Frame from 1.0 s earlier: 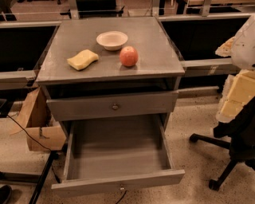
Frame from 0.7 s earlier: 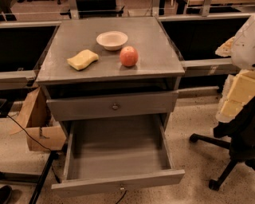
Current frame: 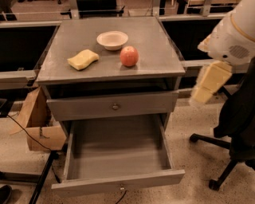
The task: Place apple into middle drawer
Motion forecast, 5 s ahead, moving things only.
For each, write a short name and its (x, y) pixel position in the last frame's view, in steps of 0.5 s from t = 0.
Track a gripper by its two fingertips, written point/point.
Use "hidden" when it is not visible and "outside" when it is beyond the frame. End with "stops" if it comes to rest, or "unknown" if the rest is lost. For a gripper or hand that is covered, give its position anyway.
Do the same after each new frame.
red apple: (129, 56) (129, 56) (129, 56) (129, 56) (129, 56) (129, 56) (129, 56) (127, 58) (128, 59) (135, 56) (141, 60)
robot gripper: (197, 106)/(192, 103) (159, 91)/(157, 88) (135, 81)/(133, 78) (133, 75)/(131, 71) (124, 62)/(124, 59) (115, 58)/(117, 54) (111, 59)/(114, 53) (115, 60)/(119, 53) (116, 61)/(121, 53) (123, 59)/(127, 52) (127, 65)/(132, 57)

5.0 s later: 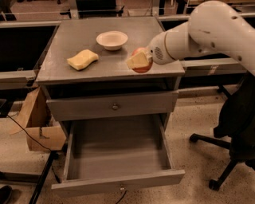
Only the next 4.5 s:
red apple: (141, 60) (129, 84) (122, 102) (119, 116) (115, 130) (114, 150) (111, 162) (108, 161) (104, 160) (104, 171)
robot gripper: (127, 65)/(132, 57) (116, 90)/(121, 81) (111, 107)/(115, 99) (108, 121)/(112, 113) (105, 135)/(109, 127) (104, 154)/(108, 147) (101, 166)/(106, 159) (98, 162)/(102, 155) (92, 156)/(97, 152) (92, 156)/(94, 153)

